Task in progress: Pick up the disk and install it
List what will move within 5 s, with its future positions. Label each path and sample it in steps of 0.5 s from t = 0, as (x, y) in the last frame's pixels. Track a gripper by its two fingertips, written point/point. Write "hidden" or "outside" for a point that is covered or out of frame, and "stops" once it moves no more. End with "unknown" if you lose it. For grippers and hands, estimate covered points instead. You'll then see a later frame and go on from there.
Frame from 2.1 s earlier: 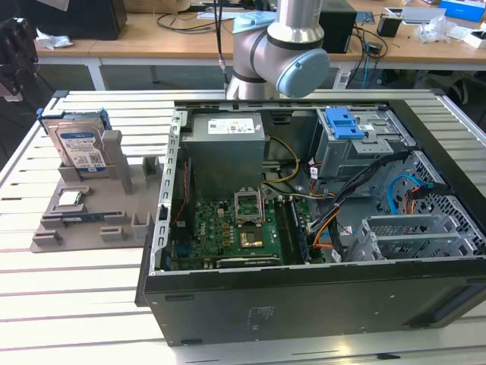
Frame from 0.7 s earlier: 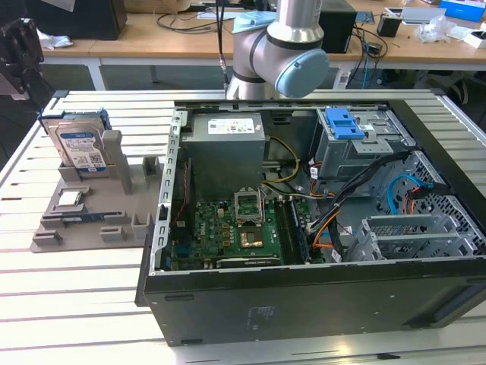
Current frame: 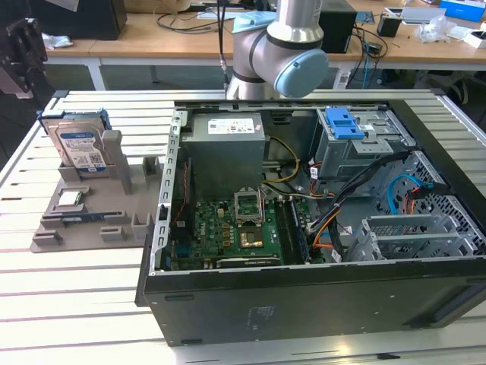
black two-finger gripper: (34, 108)/(47, 90) (37, 108)/(49, 90) (39, 108)/(51, 90) (40, 109)/(53, 91) (44, 109)/(57, 92) (49, 111)/(60, 95) (52, 116)/(63, 100) (55, 121)/(65, 105) (57, 125)/(67, 110) (60, 130)/(69, 115) (62, 134)/(72, 119)

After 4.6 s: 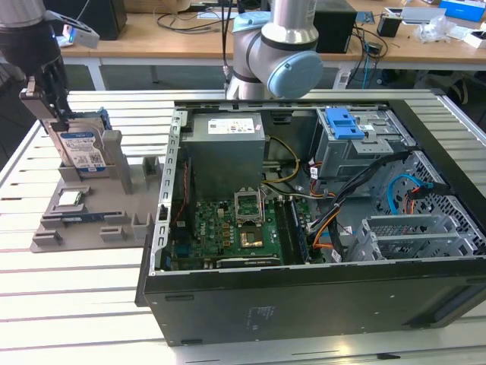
black two-finger gripper: (61, 131)/(70, 116) (63, 135)/(72, 120) (65, 139)/(73, 125) (66, 142)/(73, 130) (67, 141)/(71, 133) stops

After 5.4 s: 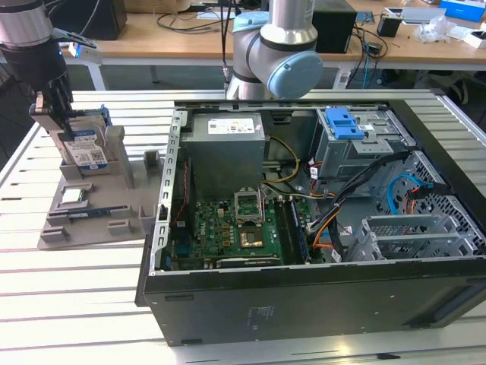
hard disk in blue caddy: (81, 141) (81, 141) (80, 141) (78, 140) (78, 140) (78, 139) (77, 137) (75, 132) (72, 125) (69, 118) (66, 111)
black two-finger gripper: (67, 141)/(69, 135) (67, 140)/(69, 134) (66, 139)/(68, 133) (65, 138)/(67, 132) (65, 138)/(67, 132) (64, 136)/(66, 130) (63, 134)/(66, 128) (61, 128)/(63, 122) (57, 119)/(59, 113) (52, 111)/(55, 105) (49, 104)/(51, 98)

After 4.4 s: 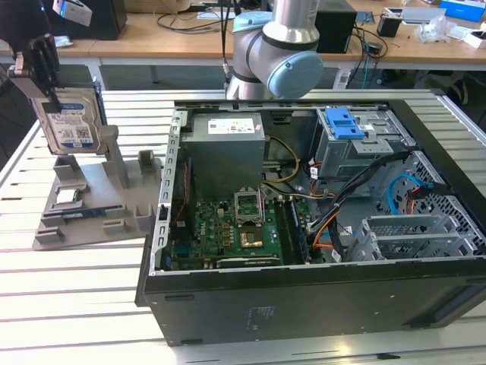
hard disk in blue caddy: (70, 119) (67, 112) (64, 105) (61, 98) (58, 90) (55, 82) (51, 72) (46, 59) (41, 42) (37, 33) (35, 28)
black two-finger gripper: (53, 113)/(55, 106) (50, 105)/(52, 99) (46, 98)/(49, 92) (42, 91)/(45, 85) (39, 84)/(42, 78) (34, 74)/(37, 68) (28, 63)/(31, 57) (21, 49)/(25, 43) (12, 30)/(16, 24) (8, 20)/(12, 14) (5, 14)/(9, 9)

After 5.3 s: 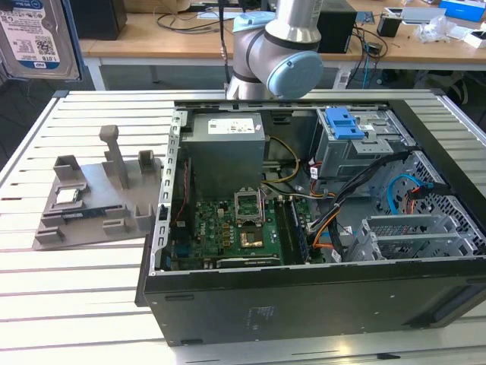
hard disk in blue caddy: (34, 25) (32, 22) (33, 19) (38, 19) (43, 18) (54, 17) (74, 17) (90, 17) (102, 17) (114, 18) (127, 18)
black two-finger gripper: (4, 11)/(8, 5) (2, 6)/(6, 2) (4, 4)/(7, 0) (10, 3)/(13, 0) (16, 3)/(19, 0) (28, 2)/(31, 0) (51, 3)/(54, 0) (70, 3)/(72, 0) (83, 3)/(85, 0) (95, 4)/(98, 0) (110, 4)/(112, 0)

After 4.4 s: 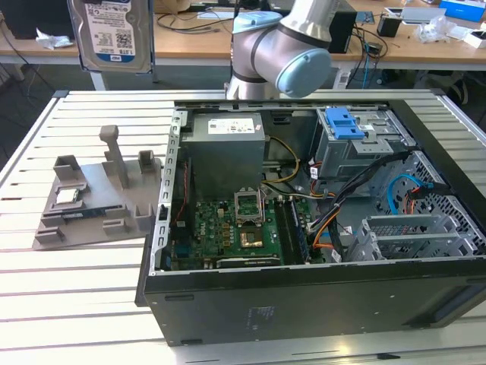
hard disk in blue caddy: (111, 17) (124, 18) (137, 18) (151, 18) (164, 18) (180, 18) (194, 18) (221, 19) (228, 21) (233, 24) (234, 28)
black two-finger gripper: (93, 4)/(95, 0) (107, 4)/(109, 0) (121, 4)/(123, 0) (135, 5)/(137, 1) (149, 5)/(151, 1) (166, 6)/(168, 1) (181, 6)/(182, 1) (209, 7)/(210, 2) (216, 9)/(217, 3) (221, 11)/(221, 6) (222, 16)/(222, 10)

